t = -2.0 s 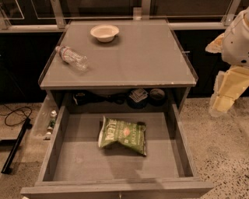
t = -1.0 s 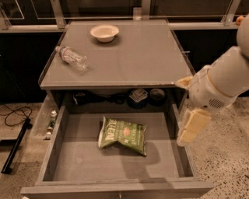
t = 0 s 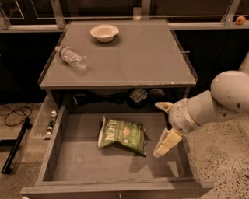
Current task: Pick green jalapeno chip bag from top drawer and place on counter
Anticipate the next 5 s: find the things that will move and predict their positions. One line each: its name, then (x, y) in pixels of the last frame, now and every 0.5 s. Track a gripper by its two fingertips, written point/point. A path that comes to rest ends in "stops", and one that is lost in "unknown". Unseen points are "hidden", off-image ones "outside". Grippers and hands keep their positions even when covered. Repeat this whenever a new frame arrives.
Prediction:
robot gripper: (155, 105)/(156, 155) (156, 107)/(155, 154) (153, 109)/(151, 154) (147, 112)/(143, 153) (139, 114)/(134, 154) (133, 117)/(126, 157) (131, 119)/(122, 158) (129, 123)/(121, 152) (127, 127)/(121, 145) (127, 127)/(122, 144) (129, 127)/(123, 144)

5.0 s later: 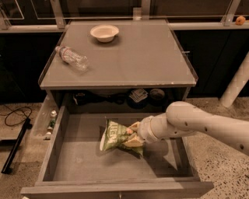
green jalapeno chip bag: (122, 137) (131, 127) (140, 118) (150, 104) (160, 88) (155, 84) (146, 72) (146, 60) (147, 56) (146, 55) (144, 55)
robot gripper: (129, 127)/(123, 144) (138, 118)/(133, 135) (147, 108)/(143, 126) (157, 93)/(153, 112) (168, 78)/(163, 97) (162, 73)/(158, 92) (153, 59)/(149, 78) (152, 49)/(148, 66) (154, 47)/(149, 63) (154, 48)/(148, 62) (153, 49)/(145, 61)

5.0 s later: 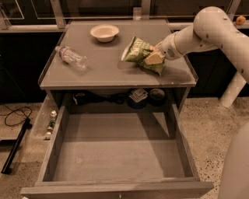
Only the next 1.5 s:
robot gripper: (153, 49)/(145, 61) (153, 49)/(145, 61) (152, 48)/(143, 64) (152, 48)/(142, 66)

